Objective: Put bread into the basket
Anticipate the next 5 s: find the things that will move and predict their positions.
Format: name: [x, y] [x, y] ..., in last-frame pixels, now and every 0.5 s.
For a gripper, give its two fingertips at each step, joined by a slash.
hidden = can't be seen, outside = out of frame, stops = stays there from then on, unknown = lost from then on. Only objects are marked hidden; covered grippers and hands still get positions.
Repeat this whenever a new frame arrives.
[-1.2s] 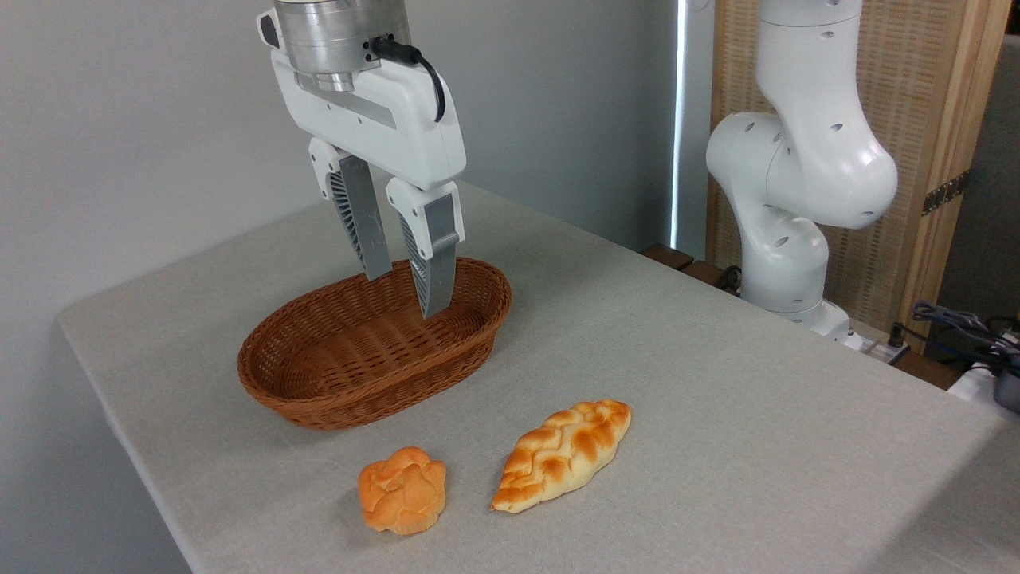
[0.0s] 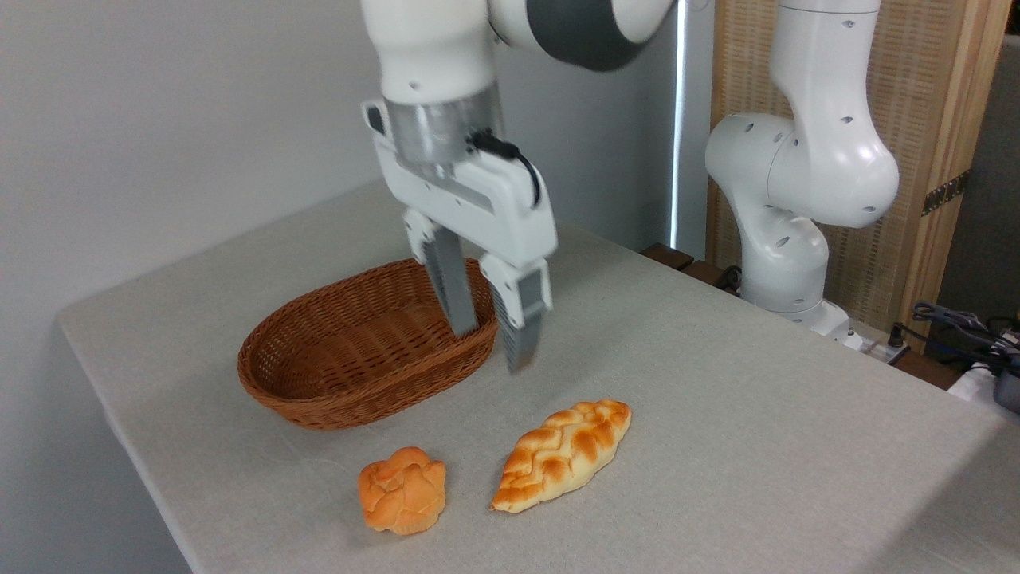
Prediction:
long braided bread: [563, 454] [563, 454] [563, 454] [563, 454] [563, 455] [504, 409] [406, 332] [338, 333] [345, 353] [347, 361] [347, 362]
robot gripper: [465, 333]/[518, 371] [514, 387]/[568, 426] [544, 419]/[595, 456] [551, 430]/[603, 467] [557, 435]/[596, 462] [505, 390]/[535, 410] [411, 311]/[440, 332] [339, 316]/[367, 335] [333, 312]/[370, 342] [339, 303]/[383, 338] [354, 290]/[403, 328]

